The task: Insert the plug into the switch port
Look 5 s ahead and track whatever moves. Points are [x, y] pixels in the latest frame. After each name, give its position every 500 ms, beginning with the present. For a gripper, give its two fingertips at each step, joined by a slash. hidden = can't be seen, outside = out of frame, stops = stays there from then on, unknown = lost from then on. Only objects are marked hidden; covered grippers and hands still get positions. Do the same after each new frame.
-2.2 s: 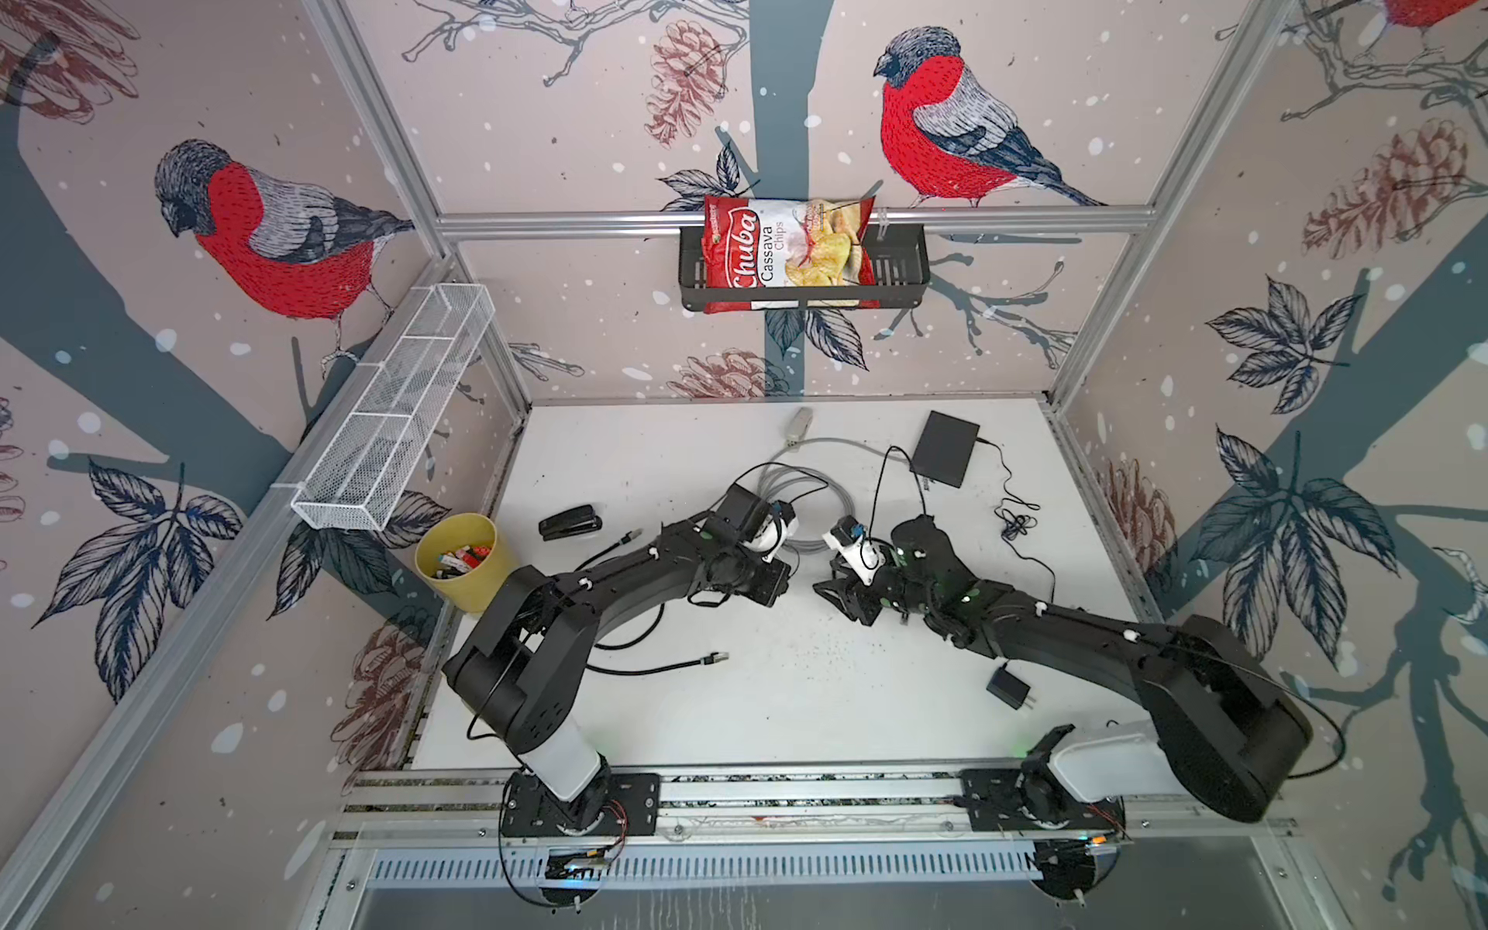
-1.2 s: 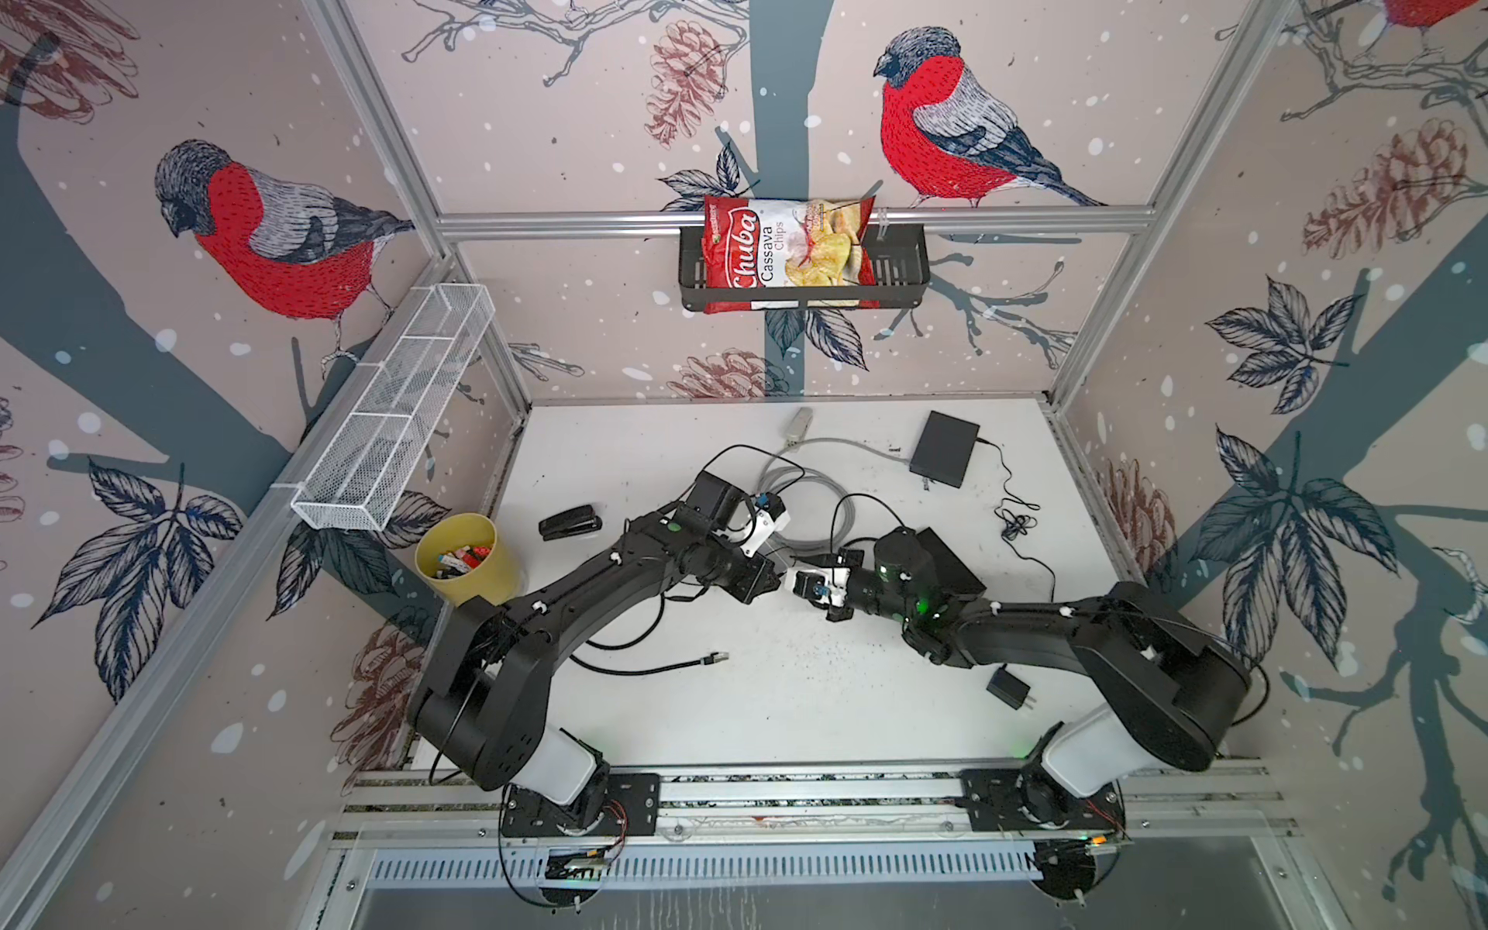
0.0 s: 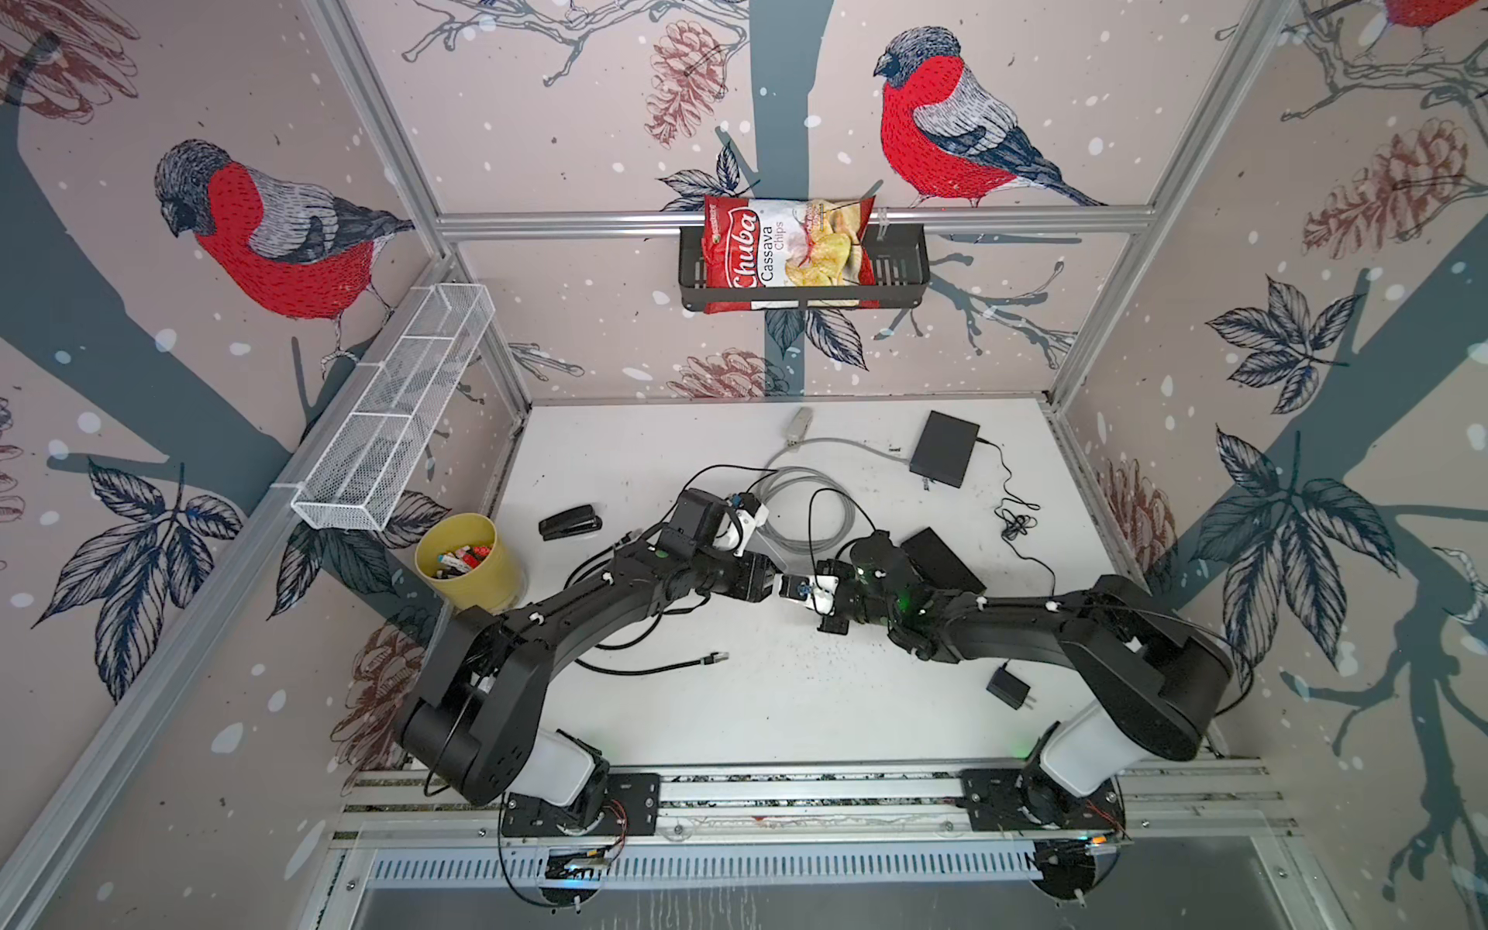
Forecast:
robot's left gripper: [766, 576]/[784, 580] [773, 576]/[789, 577] [774, 579]/[781, 580] [776, 581]/[780, 581] [777, 585]/[780, 586] [777, 587]/[780, 587] [735, 536]/[763, 537] [719, 528]/[750, 529] [721, 528]/[751, 529] [734, 536]/[760, 539] [736, 534]/[761, 538]

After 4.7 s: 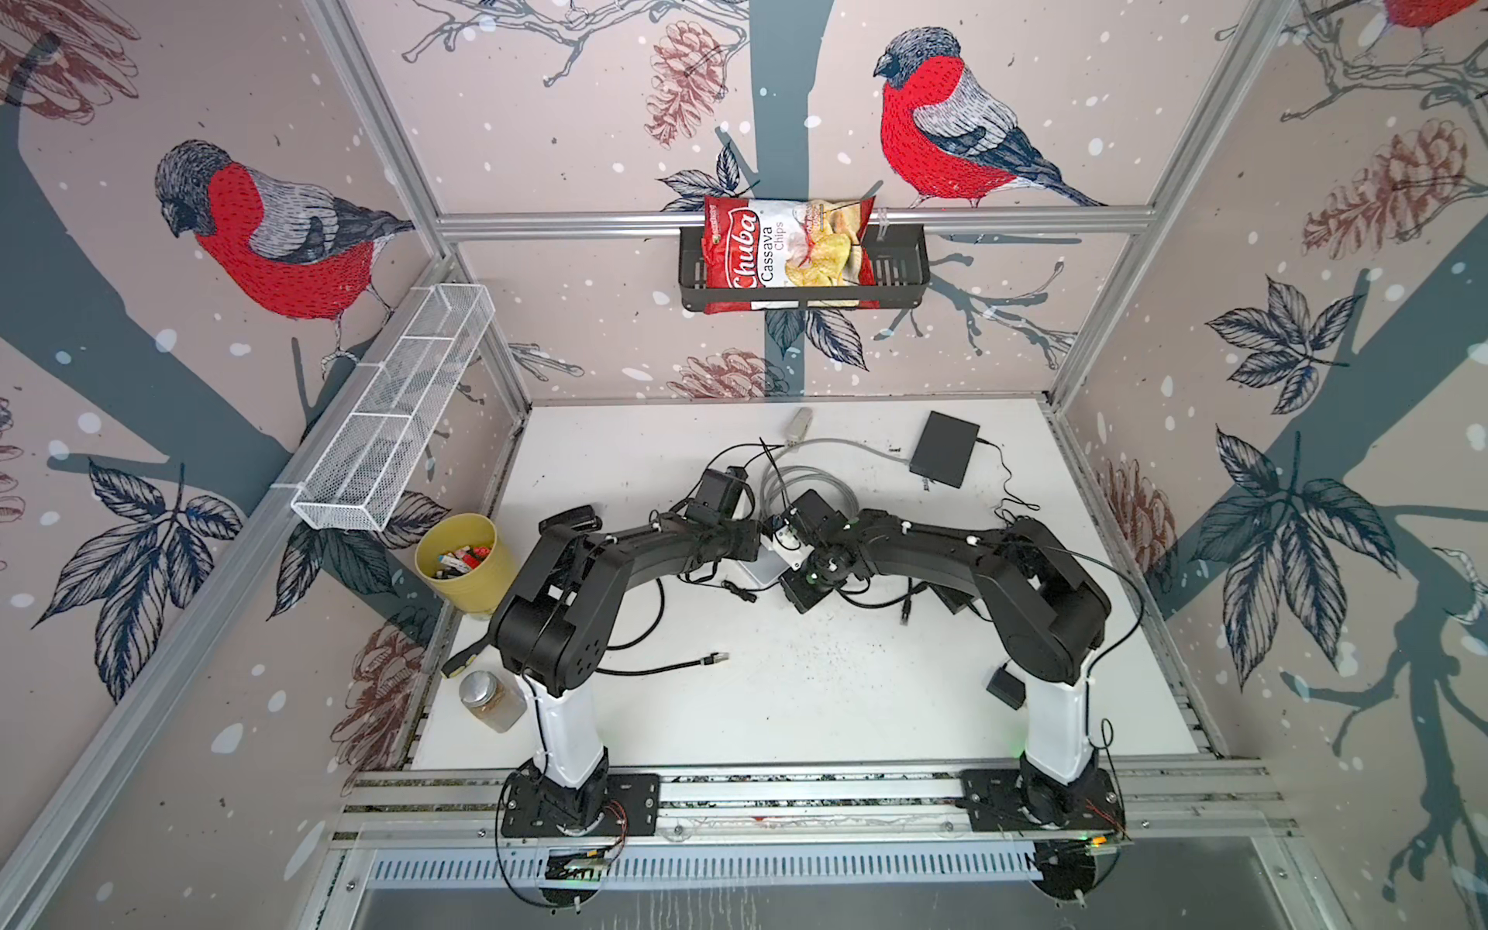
robot's right gripper: [791, 596]/[792, 595] [798, 593]/[798, 592] [796, 591]/[797, 591] [795, 592]/[796, 591] [798, 587]/[799, 586] [796, 585]/[797, 584] [795, 583]/[796, 583] [799, 579]/[800, 578] [801, 572]/[802, 571] [794, 563]/[799, 558] [806, 550]/[814, 545]

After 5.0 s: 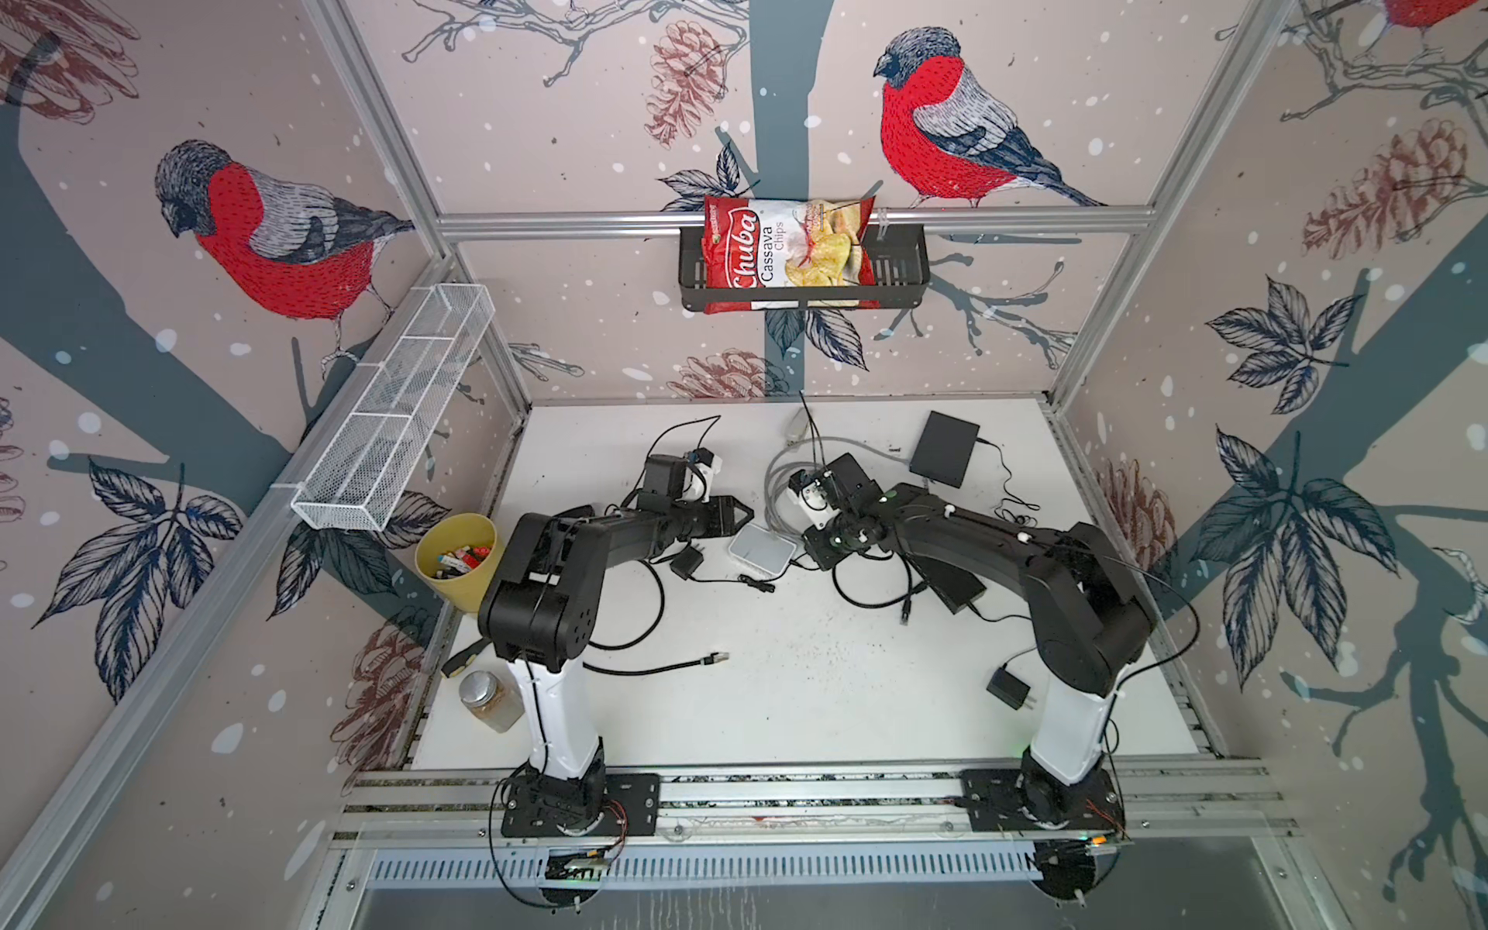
black ethernet cable with plug: [618, 614] [618, 614] [618, 614] [618, 614] [618, 614] [620, 610] [623, 607] [649, 665] [670, 651] [681, 639] [681, 637]
robot's left gripper: [732, 515]/[751, 513] [665, 534]/[699, 522] [679, 580]/[708, 577] [685, 657]/[718, 659] [685, 655]/[713, 659] [688, 633]/[716, 638] [689, 638]/[718, 647] [734, 634]/[738, 635] [770, 599]/[774, 601] [786, 595]/[789, 597] [786, 590]/[789, 592]
robot's right gripper: [806, 550]/[814, 545] [773, 556]/[784, 549] [790, 550]/[801, 544] [819, 540]/[830, 535] [819, 538]/[830, 534] [812, 540]/[823, 536] [811, 542]/[822, 538] [819, 550]/[828, 547] [794, 571]/[801, 573] stops

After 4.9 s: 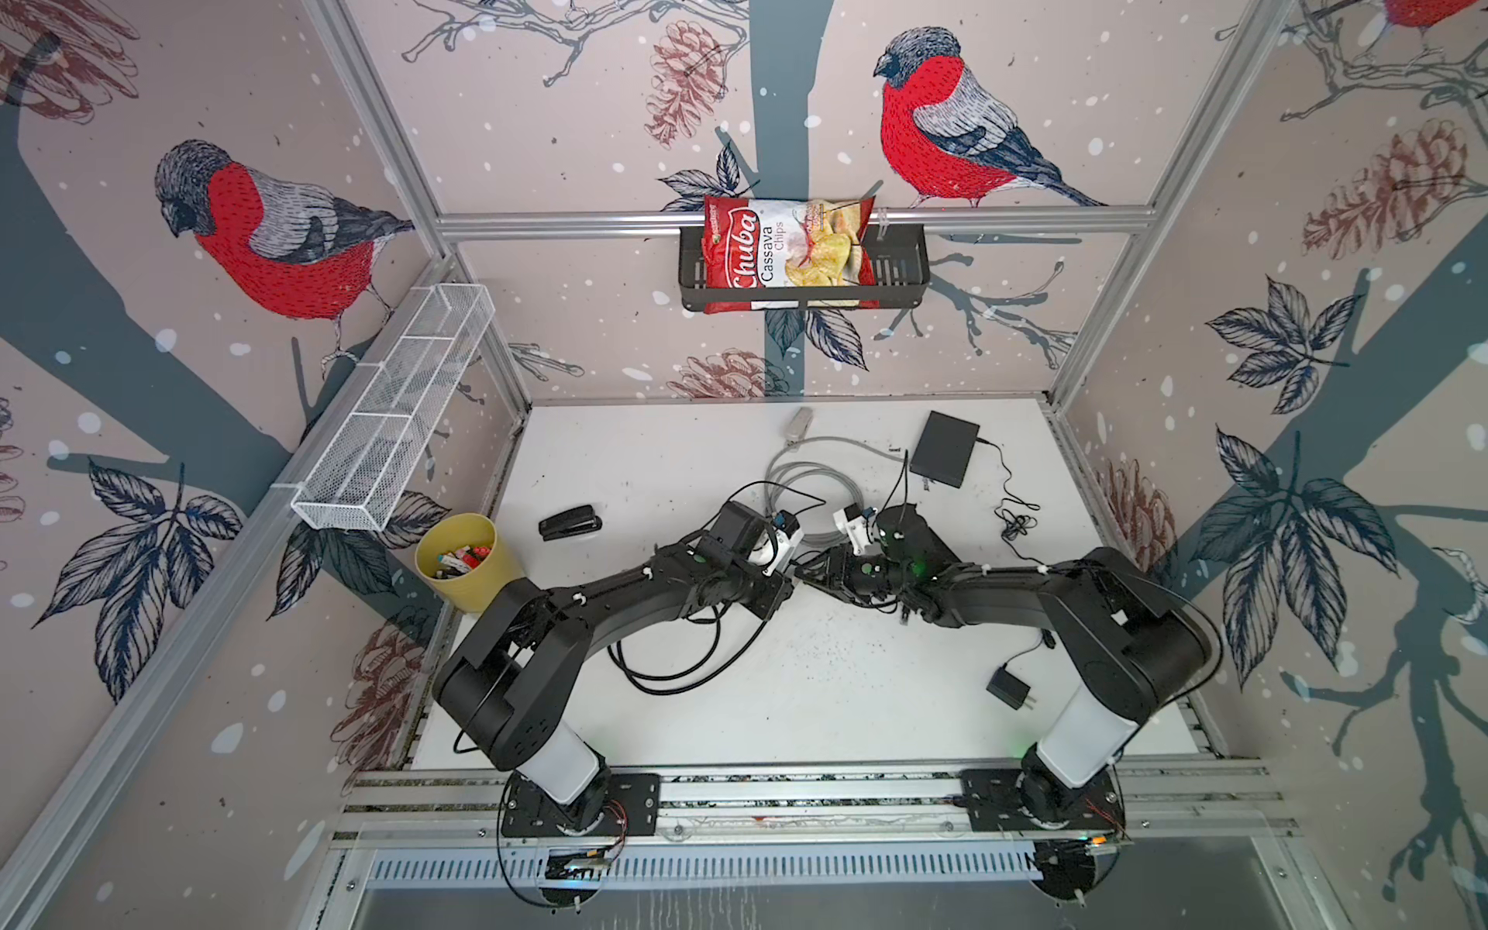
robot's right gripper: [796, 572]/[804, 578] [793, 574]/[796, 576] [795, 569]/[797, 570] [800, 574]/[801, 573] [803, 568]/[805, 566] [824, 560]/[831, 562] [813, 566]/[820, 571] [801, 566]/[808, 570] [800, 570]/[801, 570] stops

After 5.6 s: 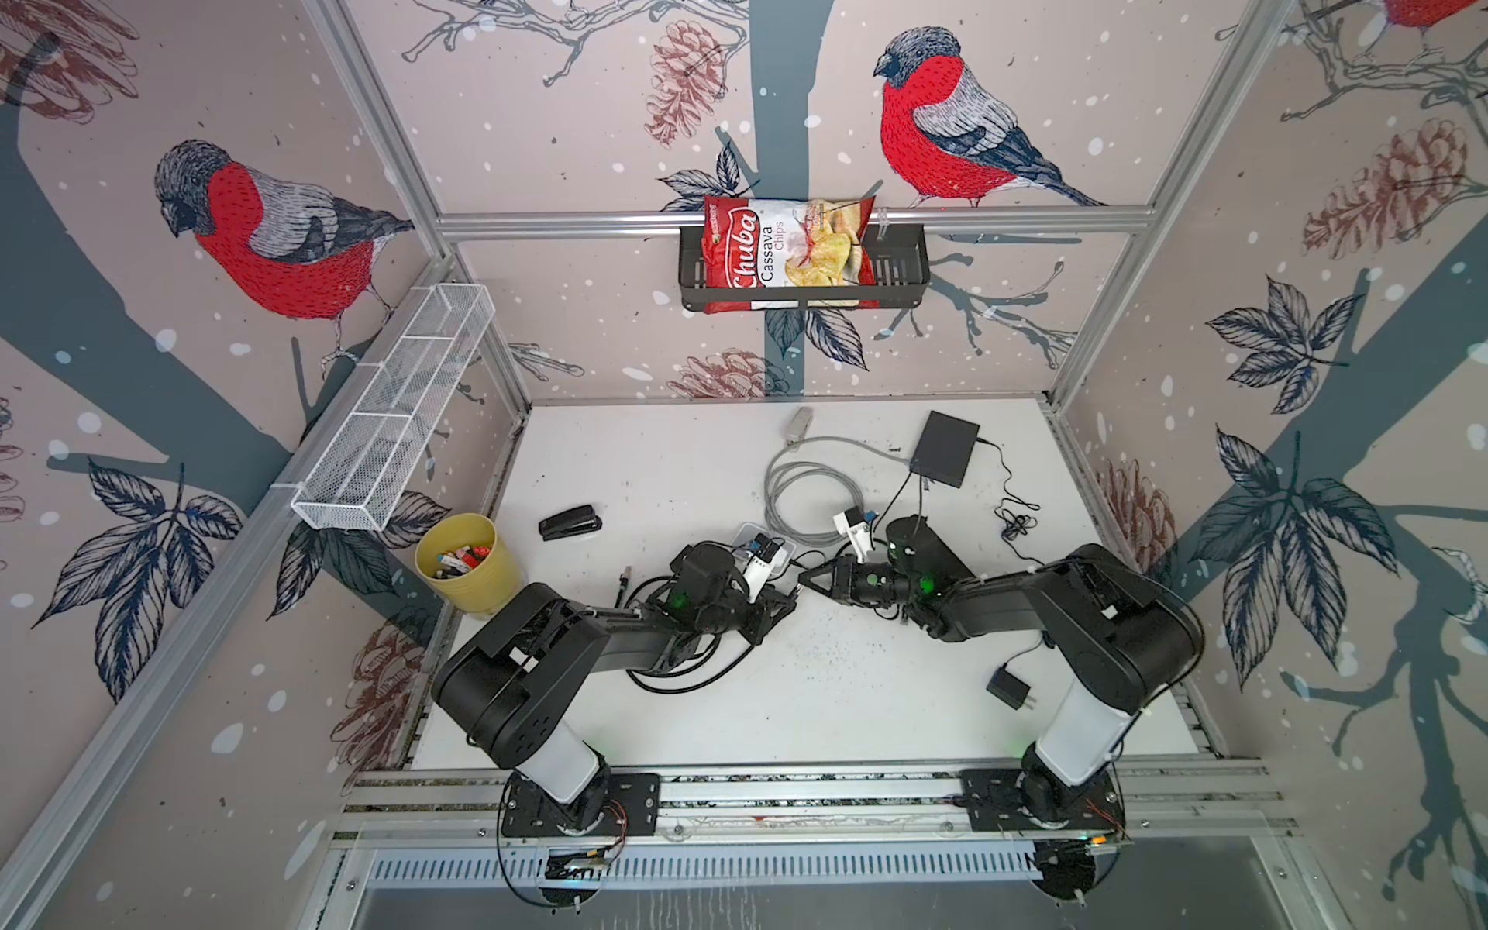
black ethernet cable with plug: [691, 637] [691, 635] [662, 624] [632, 617] [630, 617] [632, 608] [632, 603] [632, 598] stops
robot's left gripper: [786, 599]/[794, 605] [787, 588]/[791, 591] [754, 547]/[758, 550] [716, 578]/[721, 581] stops
robot's right gripper: [800, 578]/[801, 579] [800, 567]/[804, 569] [815, 519]/[823, 520] [792, 514]/[802, 513] [783, 526]/[792, 524] [773, 541]/[782, 538] [769, 542]/[778, 539] [765, 544]/[775, 541] [760, 546]/[769, 541] stops

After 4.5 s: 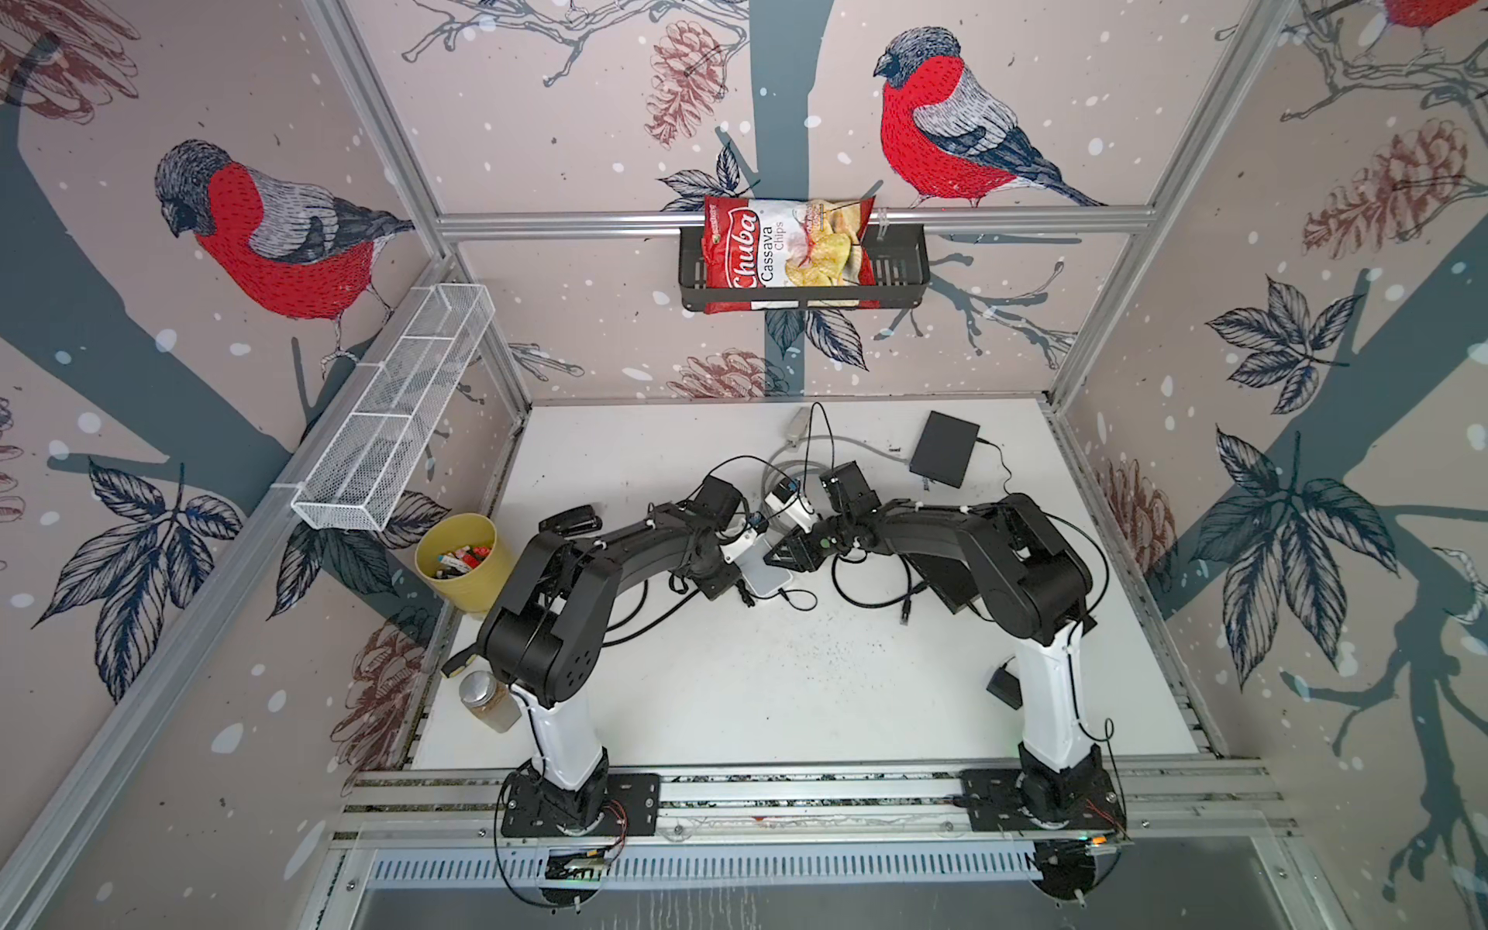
robot's left gripper: [718, 575]/[722, 579] [721, 576]/[724, 580] [724, 580]/[727, 584] [725, 583]/[728, 588] [726, 584]/[729, 588] [736, 563]/[748, 579] [741, 531]/[758, 552] [730, 541]/[748, 557] [732, 575]/[743, 586] stops
robot's right gripper: [764, 562]/[771, 555] [759, 556]/[767, 550] [750, 552]/[757, 546] [752, 558]/[759, 551] [754, 560]/[761, 552] [770, 551]/[778, 545] [790, 536]/[798, 531] [791, 545]/[801, 539] [775, 550]/[785, 544] [774, 557]/[784, 551] [769, 563]/[778, 555]

